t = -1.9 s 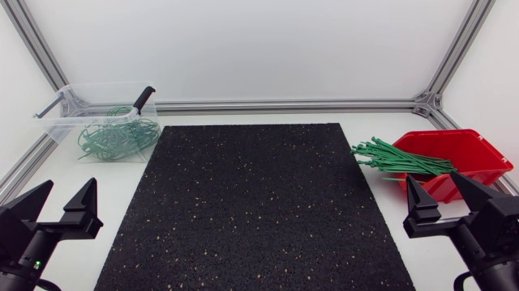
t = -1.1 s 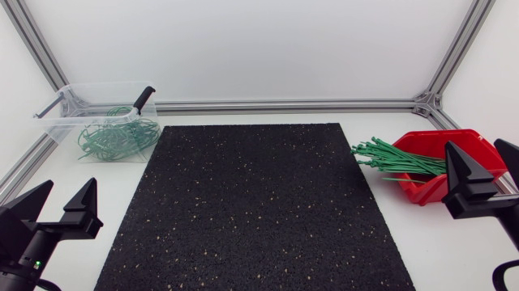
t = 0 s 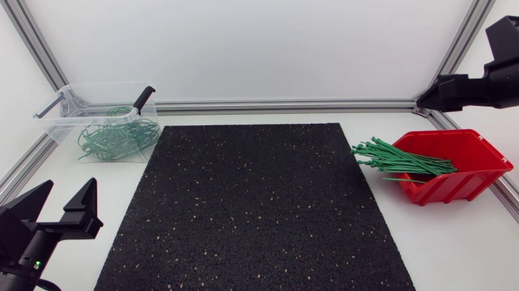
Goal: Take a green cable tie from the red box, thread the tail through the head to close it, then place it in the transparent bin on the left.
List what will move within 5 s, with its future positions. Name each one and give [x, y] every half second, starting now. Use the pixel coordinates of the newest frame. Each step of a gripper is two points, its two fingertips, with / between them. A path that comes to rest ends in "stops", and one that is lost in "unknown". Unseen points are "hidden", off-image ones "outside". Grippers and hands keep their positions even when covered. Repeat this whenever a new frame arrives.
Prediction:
green cable tie: [424, 183] [424, 183] [424, 183] [424, 183] [424, 183] [424, 183] [431, 156] [412, 125] [349, 150] [287, 183] [252, 206]
robot's right gripper: [412, 103]/[451, 101] [411, 155]/[429, 133] [429, 195]/[420, 164] [411, 194]/[402, 172] [398, 189]/[394, 176] [394, 186]/[393, 183] [400, 160]/[400, 159] [391, 101]/[391, 100] [326, 105]/[326, 104] [244, 153]/[245, 152] [225, 150]/[226, 150]

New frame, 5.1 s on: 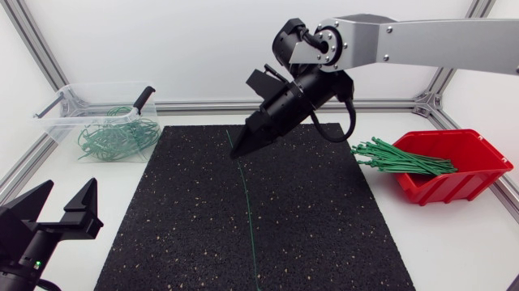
green cable tie: [248, 210] [252, 240] stops
robot's right gripper: [228, 158]/[228, 157] [258, 161]/[272, 149] [299, 195]/[300, 160] [319, 244]/[291, 206] [305, 267]/[264, 239] outside/[261, 278] outside outside outside outside outside

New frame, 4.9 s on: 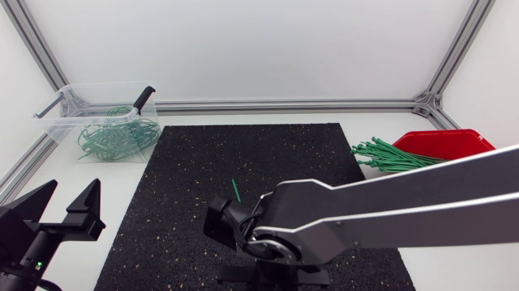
green cable tie: [253, 239] [263, 230] [260, 236] [259, 238] [259, 238] [257, 239] [255, 230] [269, 198] [285, 172] [276, 165] [263, 173]
robot's left gripper: [58, 182]/[104, 181] [60, 181]/[105, 181] [60, 181]/[105, 181] [60, 181]/[105, 181] [60, 181]/[105, 181] [60, 181]/[105, 181] [61, 181]/[106, 181] [66, 181]/[111, 182] [74, 181]/[117, 186] [91, 176]/[129, 185] [123, 165]/[149, 176]
robot's right gripper: outside [260, 286]/[258, 286] outside outside outside outside [240, 265]/[237, 264] [245, 221]/[242, 218] [262, 167]/[260, 164] [250, 141]/[247, 138] [236, 145]/[234, 142]

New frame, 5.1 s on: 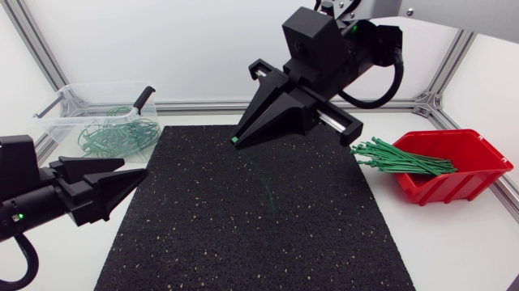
green cable tie: [260, 175] [252, 179] [241, 178] [235, 183] [230, 185] [228, 186] [225, 190] [221, 197] [217, 195] [223, 185] [232, 181]
robot's left gripper: [126, 162]/[150, 173] [160, 149]/[178, 171] [183, 144]/[183, 172] [197, 143]/[190, 178] [211, 151]/[200, 189] [209, 159]/[201, 182] [207, 165]/[203, 175] [205, 170]/[204, 171] [199, 163]/[199, 163] [215, 143]/[215, 143] [230, 146]/[230, 146]
robot's right gripper: [232, 149]/[230, 147] [217, 156]/[215, 154] [202, 150]/[200, 148] [195, 156]/[193, 153] [192, 159]/[190, 157] [190, 163]/[188, 160] [189, 162]/[187, 160] [189, 162]/[187, 160] [218, 132]/[203, 114] [258, 136]/[244, 120] [270, 156]/[266, 135]

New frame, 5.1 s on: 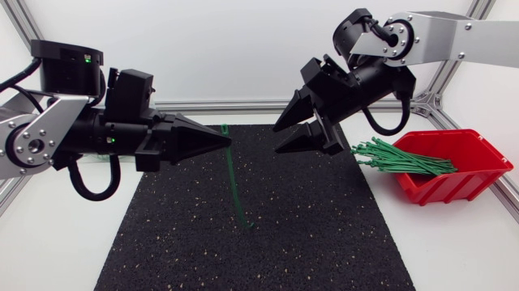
green cable tie: [234, 181] [242, 170] [242, 175] [242, 177] [244, 180] [242, 181] [240, 182] stops
robot's left gripper: [231, 144]/[231, 144] [239, 131]/[239, 131] [233, 125]/[233, 125] [231, 123]/[231, 123] [232, 123]/[232, 123] [232, 123]/[232, 123] [230, 121]/[231, 121] stops
robot's right gripper: [273, 154]/[270, 132] [263, 159]/[270, 135] [247, 149]/[252, 140] [229, 143]/[234, 135] [222, 144]/[226, 138] [224, 139]/[225, 139] [222, 138]/[222, 138] [222, 131]/[222, 131] stops

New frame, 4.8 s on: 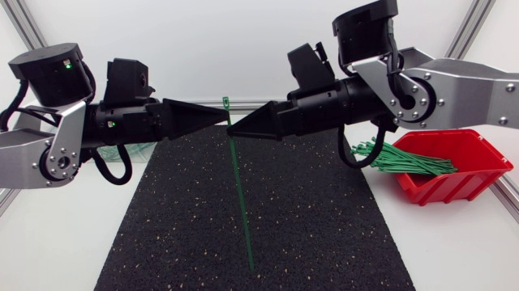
green cable tie: [239, 184] [239, 184] [221, 176] [213, 187] [213, 184] [213, 186] [213, 188] [213, 189] stops
robot's left gripper: [231, 118]/[231, 118] [232, 117]/[232, 117] [209, 111]/[209, 111] [211, 126]/[211, 126] [220, 125]/[220, 125] [226, 127]/[226, 127] [226, 126]/[226, 126] [229, 130]/[229, 130] [230, 134]/[230, 134] stops
robot's right gripper: [225, 131]/[225, 131] [224, 132]/[224, 132] [240, 144]/[249, 136] [259, 163]/[269, 141] [267, 178]/[269, 145] [247, 177]/[241, 140] [231, 191]/[216, 162] [221, 198]/[202, 178] [204, 227]/[192, 218] [199, 245]/[191, 241] [199, 247]/[193, 244]

